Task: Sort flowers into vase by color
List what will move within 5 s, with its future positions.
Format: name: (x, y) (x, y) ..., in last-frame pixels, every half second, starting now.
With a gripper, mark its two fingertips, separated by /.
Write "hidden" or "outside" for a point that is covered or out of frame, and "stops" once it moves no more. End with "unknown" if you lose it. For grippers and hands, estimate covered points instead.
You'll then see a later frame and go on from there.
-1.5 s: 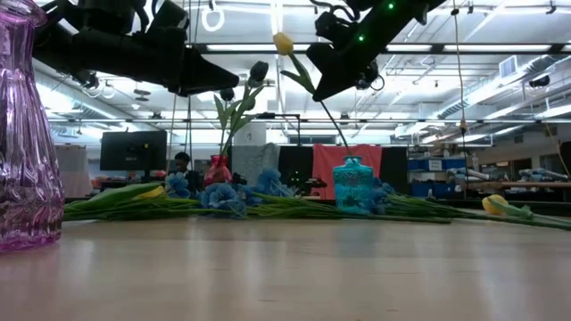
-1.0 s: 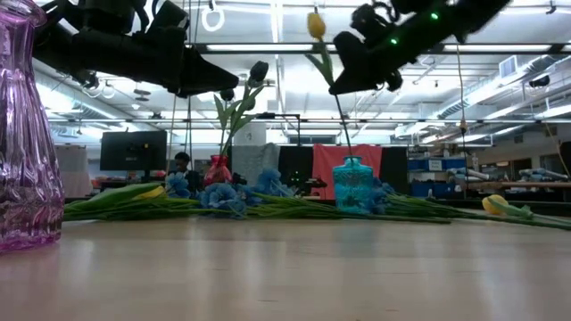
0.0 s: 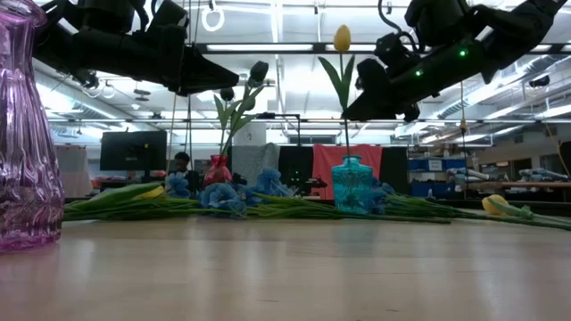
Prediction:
yellow tulip: (343, 100) (343, 107) (343, 114) (343, 121) stops
yellow tulip: (525, 212) (525, 212) (525, 212) (525, 212) (519, 212) (524, 212) (524, 212) (506, 210) (459, 175) (370, 70) (339, 46)
robot's right gripper: (344, 115)/(349, 118) (368, 129)/(376, 134) (502, 181)/(518, 182) (538, 211)/(551, 206) (536, 218)/(539, 217) (535, 207)/(542, 205) (545, 223)/(558, 220) (547, 228)/(549, 228) (506, 190)/(506, 190) (368, 76)/(368, 76) (334, 58)/(334, 58)

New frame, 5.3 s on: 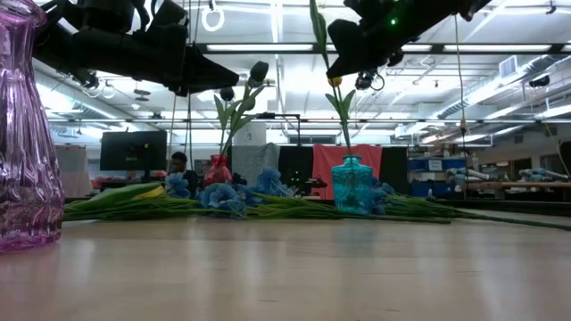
yellow tulip: (327, 61) (341, 86) (341, 93) stops
yellow tulip: (105, 199) (105, 199) (105, 199) (105, 199) (105, 199) (105, 199) (105, 199) (105, 199) (105, 201) (113, 202) (127, 169)
blue flower bunch: (294, 203) (294, 203) (294, 203) (294, 203) (294, 203) (294, 203) (294, 203) (294, 203) (294, 203) (301, 203) (328, 204)
blue flower bunch: (143, 204) (143, 204) (143, 204) (143, 204) (143, 204) (143, 204) (143, 204) (143, 204) (143, 205) (151, 206) (169, 206)
robot's left gripper: (236, 82)/(238, 79) (236, 83)/(238, 80) (236, 83)/(238, 80) (234, 85)/(237, 82) (215, 65)/(215, 60) (196, 74)/(194, 63) (148, 126)/(148, 115) (81, 182)/(86, 171) (84, 217)/(92, 211) (93, 217)/(96, 214) (112, 185)/(113, 185)
robot's right gripper: (329, 75)/(329, 75) (346, 112)/(347, 112) (348, 131)/(354, 131) (360, 116)/(371, 119) (383, 104)/(391, 114) (378, 117)/(382, 128) (370, 74)/(369, 88) (368, 50)/(367, 63) (365, 61)/(366, 71) stops

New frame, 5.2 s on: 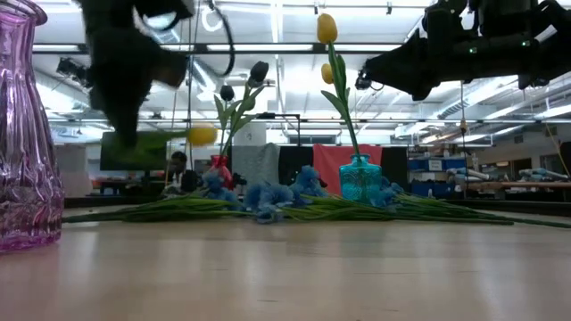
yellow tulip: (134, 148) (197, 68) (280, 17) (317, 21) (323, 20) (337, 21) (375, 27) (383, 37) (370, 58) (356, 96) (368, 98)
robot's left gripper: (130, 148)/(130, 147) (217, 65)/(218, 64) outside outside outside (300, 7)/outside (283, 36)/(284, 25) (253, 76)/(253, 67) (240, 63)/(239, 53) (239, 67)/(239, 57) (230, 72)/(229, 62)
robot's right gripper: (365, 65)/(366, 76) (367, 60)/(365, 72) (350, 37)/(346, 52) (312, 30)/(312, 43) (313, 29)/(313, 30) (324, 27)/(324, 29) (364, 40)/(364, 41) (371, 51)/(372, 52) (360, 73)/(361, 74) (348, 115)/(350, 116) (355, 115)/(362, 120)

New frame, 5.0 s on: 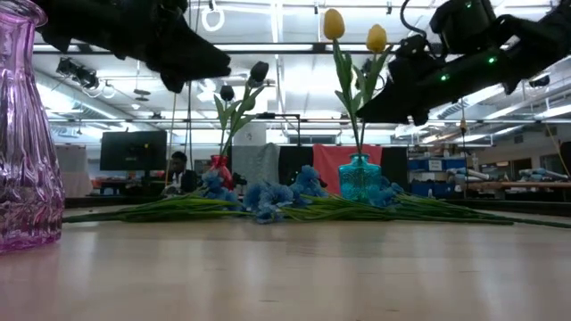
yellow tulip: (368, 98) (367, 103) (374, 109) stops
blue flower bunch: (440, 207) (440, 207) (440, 207) (439, 204) (438, 190) (436, 177) (425, 109) (412, 25) hidden (328, 0) (283, 0)
robot's left gripper: (230, 72)/(229, 62) (223, 75)/(223, 62) (223, 74)/(222, 60) (210, 78)/(207, 66) (192, 38)/(187, 22) (190, 47)/(186, 30) (189, 53)/(185, 37) (185, 58)/(180, 42) outside (46, 34)/outside outside
robot's right gripper: (355, 115)/(362, 120) (381, 99)/(387, 108) (414, 161)/(423, 167) (469, 219)/(475, 218) (475, 220)/(480, 219) (466, 202)/(467, 202) (448, 124)/(450, 125) (405, 16)/(406, 17) outside outside outside

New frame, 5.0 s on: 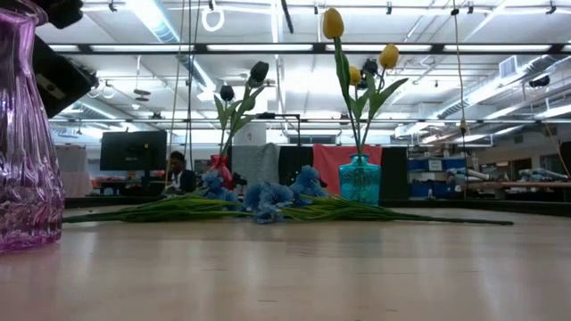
pink glass vase: (14, 138) (14, 138) (45, 143) (127, 155) (183, 150) (191, 145) (197, 132) (197, 144) (203, 152) (199, 157) (197, 160)
blue flower bunch: (283, 0) (272, 0) (271, 0) (270, 0) (211, 0) (196, 0) (193, 6) (190, 19) (199, 26) (212, 32) (203, 33)
robot's left gripper: outside (61, 95)/outside (72, 112)/outside (151, 117)/(135, 111) (196, 115)/(190, 107) (203, 111)/(199, 102) (207, 101)/(205, 92) (211, 87)/(209, 78) (210, 90)/(208, 81) (209, 95)/(207, 87) (207, 99)/(203, 90)
robot's right gripper: outside outside outside outside outside outside (193, 1)/(194, 5) (194, 54)/(198, 60) (201, 53)/(212, 77) (250, 37)/(262, 63) (302, 97)/(308, 116)

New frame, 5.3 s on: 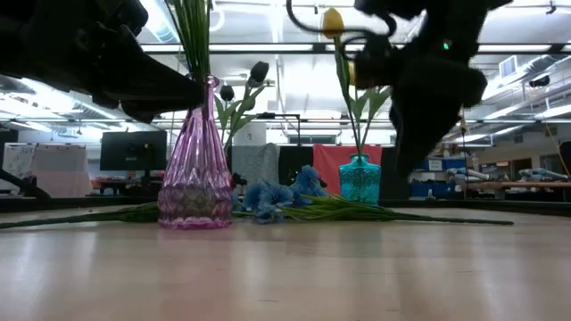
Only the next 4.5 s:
blue flower bunch: (344, 205) (344, 205) (344, 205) (342, 184) (338, 145) (328, 58) (360, 9) (382, 0) (372, 0) (325, 0)
robot's left gripper: (206, 101)/(202, 93) (204, 107)/(194, 95) (203, 106)/(188, 92) (203, 105)/(188, 92) (203, 105)/(188, 92) (203, 105)/(189, 92) (203, 105)/(188, 92) (197, 117)/(178, 104) (203, 106)/(185, 89) (210, 102)/(197, 86)
robot's right gripper: (400, 178)/(396, 175) (397, 215)/(397, 209) (395, 225)/(396, 223) (398, 222)/(398, 222) (378, 158)/(378, 158) (357, 79)/(357, 79) outside outside outside outside

